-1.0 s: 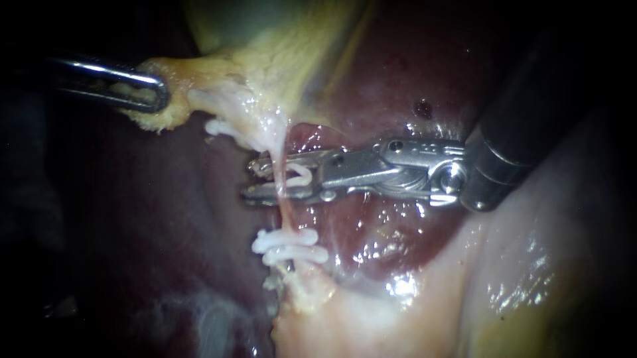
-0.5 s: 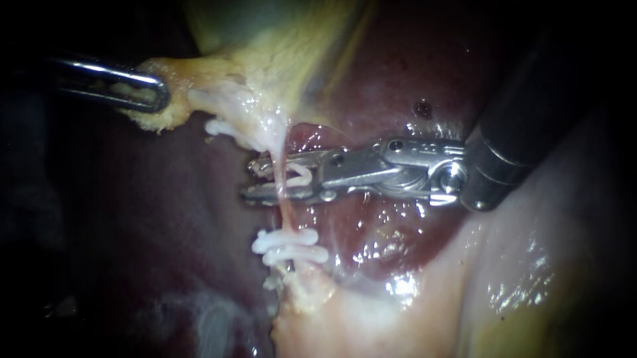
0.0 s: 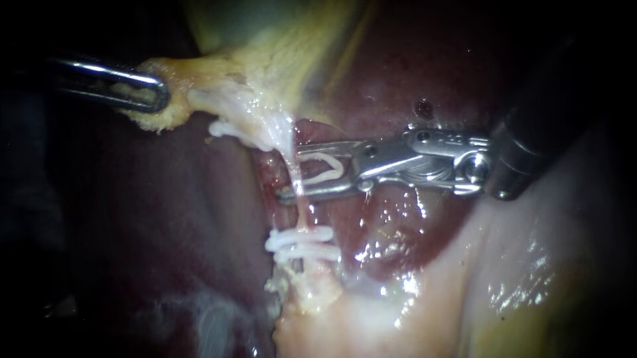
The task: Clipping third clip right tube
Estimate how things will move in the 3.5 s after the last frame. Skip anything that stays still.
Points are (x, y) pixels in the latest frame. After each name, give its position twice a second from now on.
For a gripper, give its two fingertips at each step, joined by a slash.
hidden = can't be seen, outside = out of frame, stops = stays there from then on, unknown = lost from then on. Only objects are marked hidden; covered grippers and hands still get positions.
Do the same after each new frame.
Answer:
white surgical clip: (313, 170) (336, 172) (320, 167) (292, 174) (280, 177) (269, 179) (263, 175) (261, 171)
thin pink tissue tube: (302, 200) (299, 199) (299, 199) (295, 199) (291, 199) (286, 200) stops
right gripper: (280, 154)/(277, 196) (303, 153)/(304, 200) (286, 147)/(284, 194) (265, 156)/(256, 202) (250, 158)/(243, 205) (235, 160)/(230, 208) (227, 161)/(222, 197) (223, 164)/(221, 183)

